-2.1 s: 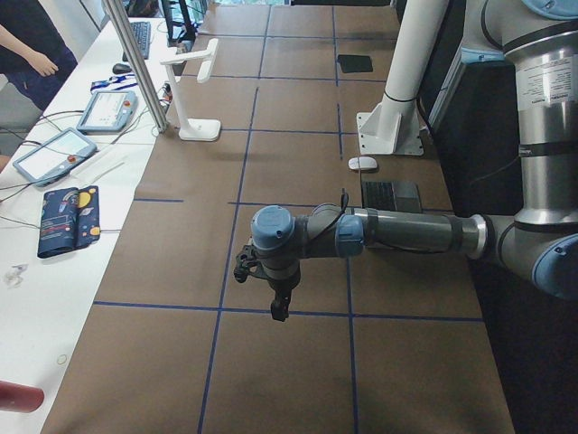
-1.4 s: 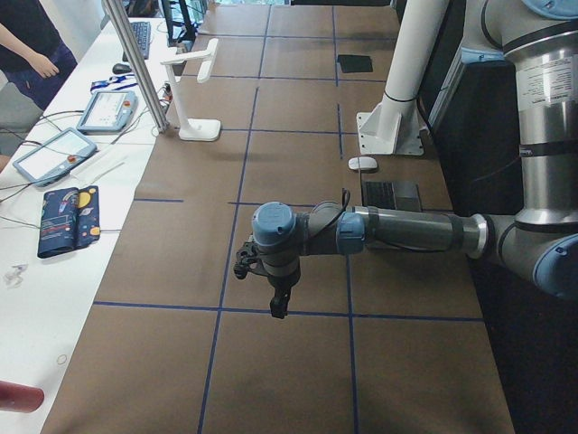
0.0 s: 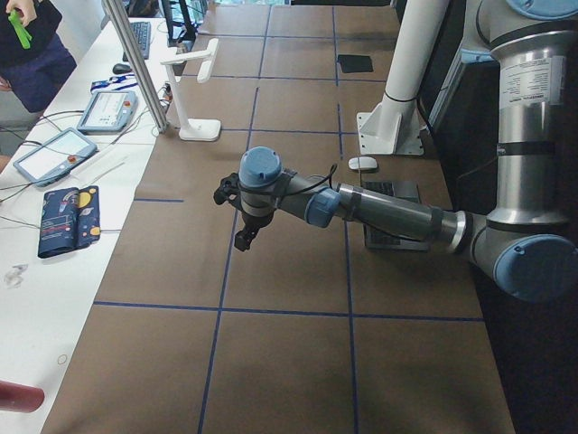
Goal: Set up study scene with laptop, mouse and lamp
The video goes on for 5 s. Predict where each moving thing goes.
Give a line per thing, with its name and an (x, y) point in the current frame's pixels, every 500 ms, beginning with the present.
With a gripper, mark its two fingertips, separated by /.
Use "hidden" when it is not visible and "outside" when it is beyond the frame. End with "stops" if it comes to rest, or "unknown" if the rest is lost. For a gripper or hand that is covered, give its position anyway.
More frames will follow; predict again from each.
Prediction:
open grey laptop: (390, 212) (390, 212) (390, 212) (390, 212) (390, 212) (392, 208) (394, 204) (393, 202) (364, 209) (330, 197) (300, 178)
robot's left gripper: (247, 247)/(266, 223) (267, 200)/(289, 183) (304, 166)/(329, 154) (333, 163)/(358, 152) (348, 174)/(372, 164) (355, 178)/(376, 169) (365, 173)/(367, 172) (358, 167)/(360, 166) (336, 166)/(337, 166) (305, 154)/(306, 154) (270, 135)/(271, 135)

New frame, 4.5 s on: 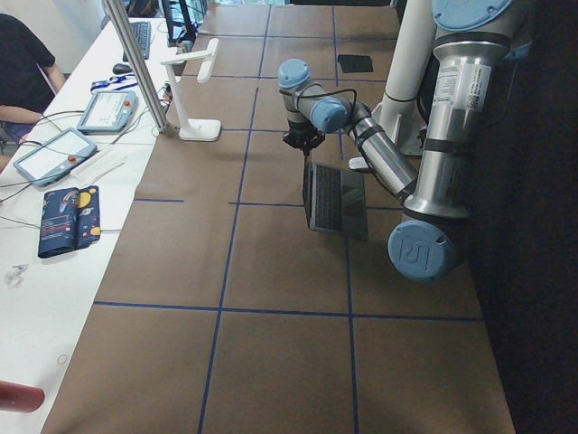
open grey laptop: (332, 198) (302, 179) (272, 160) (259, 149) (256, 144) stops
robot's left gripper: (307, 155)/(308, 155) (272, 136)/(273, 136) (244, 114)/(246, 115) (235, 103)/(236, 103) (232, 105)/(233, 105) (230, 106)/(236, 107) (227, 104)/(248, 106) (224, 112)/(248, 114) (234, 144)/(259, 140) (246, 178)/(265, 164) (260, 211)/(274, 191)
robot's right gripper: (292, 4)/outside (293, 4)/outside (293, 4)/outside (293, 4)/outside (293, 4)/outside (293, 4)/outside (293, 4)/outside (293, 4)/outside (293, 4)/outside (293, 5)/outside (304, 10)/(303, 3)

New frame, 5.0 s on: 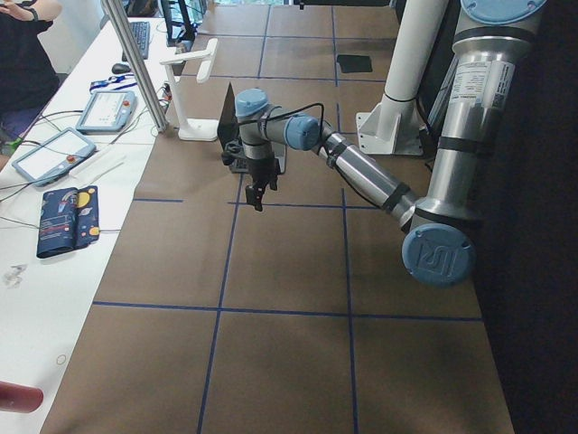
black mouse pad: (355, 63) (355, 63) (355, 63) (355, 63) (355, 63) (355, 63) (355, 63) (353, 64) (351, 65) (343, 68) (328, 71)
robot's left gripper: (260, 210)/(274, 191) (266, 220)/(278, 200) (267, 222)/(280, 202) (268, 221)/(280, 201) stops
robot's right gripper: (303, 10)/(302, 3) (317, 19)/(317, 13) (326, 30)/(326, 25) (331, 39)/(331, 33) (336, 52)/(336, 45) (342, 59)/(342, 52) (344, 57)/(344, 51) (344, 59)/(344, 57) (343, 58)/(343, 58) (332, 58)/(332, 58) (317, 61)/(317, 60)

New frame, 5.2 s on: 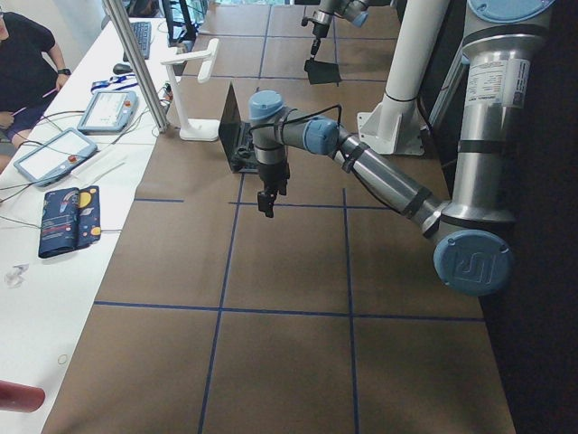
black mouse pad: (323, 72) (302, 81) (280, 90) (263, 98) (262, 101) stops
robot's left gripper: (270, 217)/(282, 196) (270, 215)/(282, 195) (270, 214)/(283, 194) (270, 214)/(282, 193) (272, 212)/(284, 191) (271, 208)/(284, 188) (283, 193)/(296, 174) (298, 183)/(307, 164) (319, 176)/(324, 159) (351, 168)/(353, 152) (360, 166)/(361, 151)
robot's right gripper: (311, 63)/(311, 62) (289, 68)/(290, 68) (268, 78)/(268, 78) (253, 91)/(253, 90) (251, 92)/(252, 92) (252, 87)/(256, 80) (259, 64)/(260, 55) (269, 37)/(267, 30) (278, 18)/(275, 10) (283, 8)/outside (284, 7)/outside

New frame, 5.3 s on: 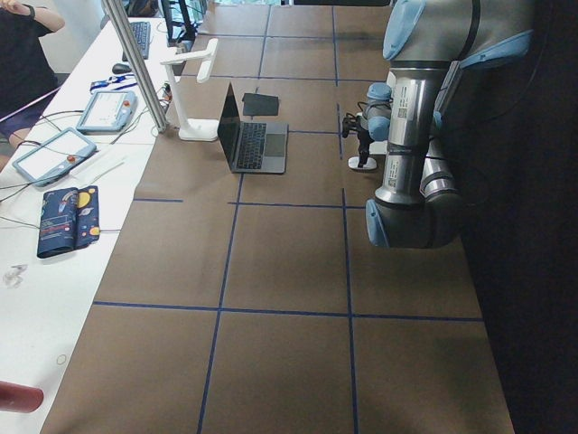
white computer mouse: (362, 164) (362, 164) (362, 164) (362, 164) (355, 157) (347, 150) (337, 142) (312, 123) (292, 108) (277, 97) (268, 91)
robot's left gripper: (360, 167)/(361, 152) (361, 167)/(361, 152) (362, 169)/(362, 154) (362, 170)/(362, 157) (362, 168)/(363, 158) (356, 163)/(356, 153) (337, 148)/(337, 138) (313, 130)/(313, 120) (288, 112)/(289, 104) (273, 98)/(273, 90) (267, 95)/(267, 88)

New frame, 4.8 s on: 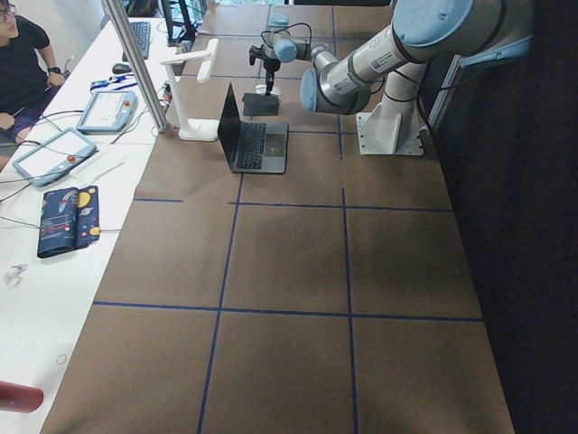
robot's left gripper: (268, 96)/(268, 89) (267, 96)/(266, 88) (272, 99)/(271, 91) (273, 95)/(272, 83) (272, 90)/(273, 78) (274, 105)/(277, 93) (271, 130)/(278, 116) (254, 159)/(267, 145) (238, 205)/(254, 186) (252, 263)/(266, 237) (281, 314)/(287, 282)

